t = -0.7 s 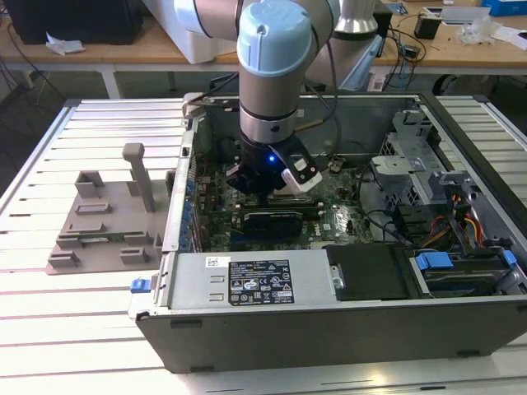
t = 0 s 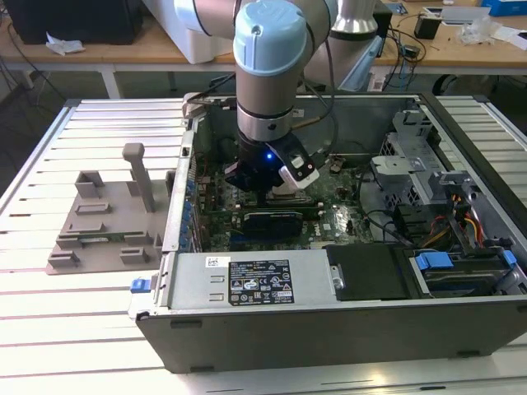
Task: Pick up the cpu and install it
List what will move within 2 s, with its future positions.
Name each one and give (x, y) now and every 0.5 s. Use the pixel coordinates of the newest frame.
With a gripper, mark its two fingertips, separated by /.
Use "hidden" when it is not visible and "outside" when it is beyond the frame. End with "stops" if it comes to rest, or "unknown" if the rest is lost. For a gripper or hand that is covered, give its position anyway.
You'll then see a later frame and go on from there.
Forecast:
black robot gripper: (259, 205)/(263, 205) (270, 198)/(274, 198) (278, 188)/(282, 188) (283, 174)/(287, 174) (287, 160)/(291, 160)

